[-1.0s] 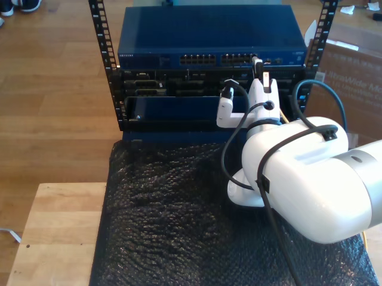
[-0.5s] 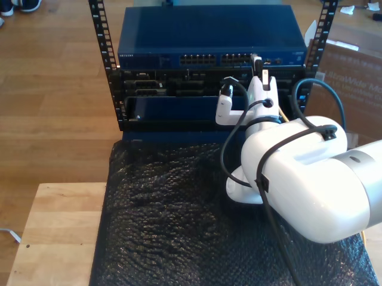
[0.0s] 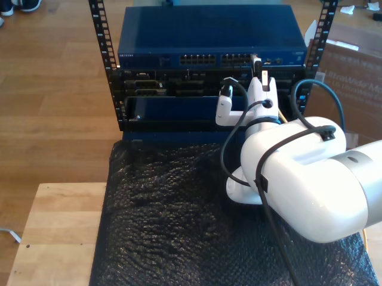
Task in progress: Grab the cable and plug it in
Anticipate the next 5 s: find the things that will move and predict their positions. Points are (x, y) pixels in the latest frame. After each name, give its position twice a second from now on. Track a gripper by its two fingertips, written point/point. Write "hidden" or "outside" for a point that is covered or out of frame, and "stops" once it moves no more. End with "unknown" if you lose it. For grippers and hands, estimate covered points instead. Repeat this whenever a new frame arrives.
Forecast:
robot's right gripper: (266, 69)/(267, 66) (265, 67)/(266, 64) (265, 64)/(266, 61) (266, 71)/(270, 57) (271, 93)/(276, 67) (302, 110)/(306, 77) outside outside outside outside outside

